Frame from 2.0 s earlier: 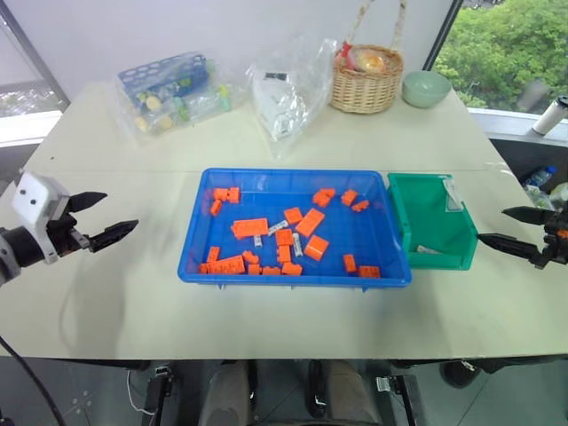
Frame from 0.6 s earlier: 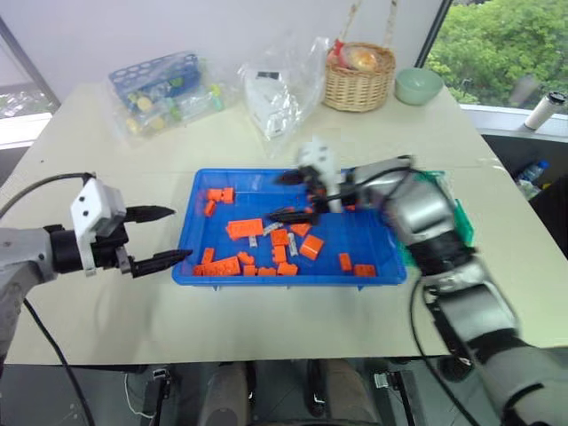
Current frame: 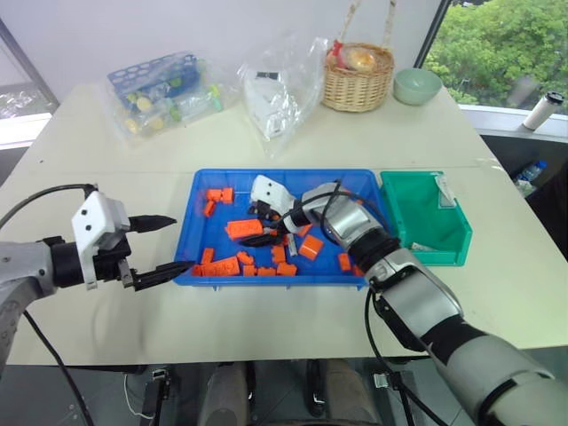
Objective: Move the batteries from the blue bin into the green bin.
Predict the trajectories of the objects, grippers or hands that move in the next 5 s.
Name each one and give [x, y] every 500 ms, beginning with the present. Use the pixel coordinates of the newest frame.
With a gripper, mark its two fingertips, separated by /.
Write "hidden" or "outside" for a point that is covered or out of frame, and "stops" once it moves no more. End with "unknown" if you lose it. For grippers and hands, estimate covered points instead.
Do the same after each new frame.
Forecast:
white battery: hidden [250, 231] [250, 231] [250, 231] [240, 231] [288, 161] [411, 222] [417, 233] hidden [417, 233] hidden
white battery: hidden [271, 228] [271, 228] [271, 228] hidden [279, 238] [272, 238] [276, 238] [275, 238] [273, 236] [310, 205]
long orange brick: [245, 228] [240, 201] [250, 200] stops
square orange brick: [234, 231] [234, 231] [234, 231] [234, 231] [216, 246] stops
square orange brick: [278, 237] [278, 237] [278, 237] [278, 237] [280, 249] [284, 248] [279, 248] [281, 248] [281, 248] [281, 248] [280, 243]
left gripper: [177, 220]/[196, 263] [182, 207]/[201, 248] [189, 203]/[207, 244] [192, 203]/[209, 242] [193, 202]/[209, 241] [203, 200]/[218, 239] [210, 194]/[225, 233] [211, 191]/[225, 231] [201, 196]/[218, 235] [205, 189]/[221, 229] [214, 190]/[228, 230]
right gripper: [248, 211]/[238, 242] [243, 194]/[237, 212] [261, 178]/[240, 195] [253, 208]/[239, 230] [248, 228]/[247, 237] [295, 163]/[290, 169] [430, 203]/[414, 210] [304, 189]/[296, 212] [269, 219]/[262, 243] [267, 232]/[264, 239] [309, 198]/[304, 205]

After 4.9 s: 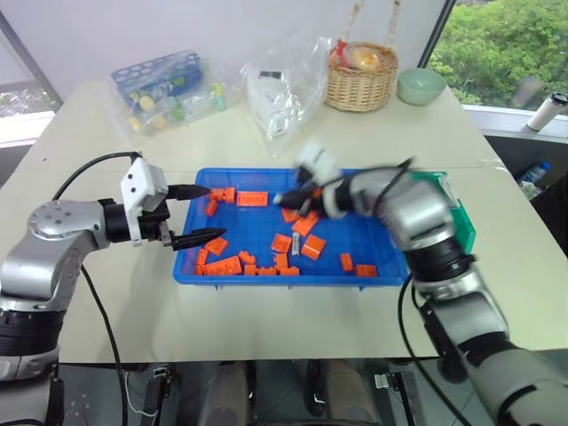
white battery: hidden [414, 231] hidden hidden hidden hidden hidden hidden hidden [425, 228] [425, 228]
white battery: [283, 199] [419, 232] hidden hidden hidden hidden hidden hidden hidden hidden hidden
white battery: [296, 244] [289, 243] [291, 243] [293, 244] [294, 244] [294, 244] [294, 244] [293, 246] hidden [322, 240] [322, 240]
square orange brick: [281, 243] [276, 243] [277, 243] [279, 243] [280, 243] [280, 243] [280, 243] [280, 243] [267, 247] stops
square orange brick: [313, 247] [308, 247] [310, 247] [311, 247] [312, 247] [312, 247] [312, 247] [312, 248] [335, 263] [339, 268] [338, 269]
small orange brick: [280, 261] [276, 261] [277, 261] [279, 261] [280, 261] [280, 261] [280, 261] [280, 261] [271, 262] stops
right gripper: [283, 196]/[280, 203] [412, 208]/[401, 214] [369, 215]/[359, 231] [326, 223]/[317, 249] [293, 228]/[286, 261] [296, 232]/[289, 263] [296, 235]/[292, 264] [293, 237]/[290, 264] [296, 244]/[297, 256] [324, 216]/[323, 234] [327, 210]/[328, 231]

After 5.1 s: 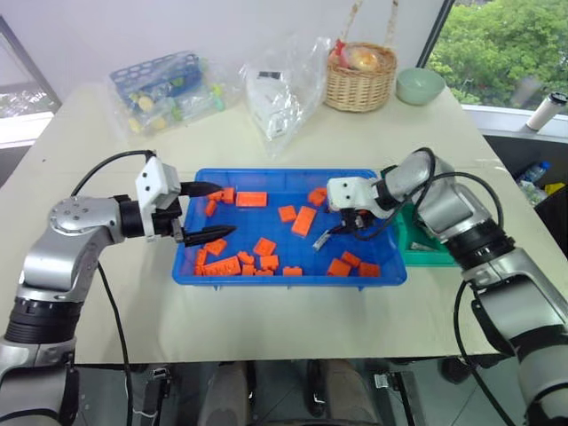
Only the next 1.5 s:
white battery: [322, 240] [321, 240] [357, 219] [412, 185]
left gripper: [223, 188]/[237, 227] [225, 188]/[239, 229] [230, 188]/[243, 230] [235, 186]/[246, 228]
right gripper: [326, 210]/[328, 232] [319, 229]/[324, 245] [359, 216]/[357, 225] [417, 185]/[410, 193]

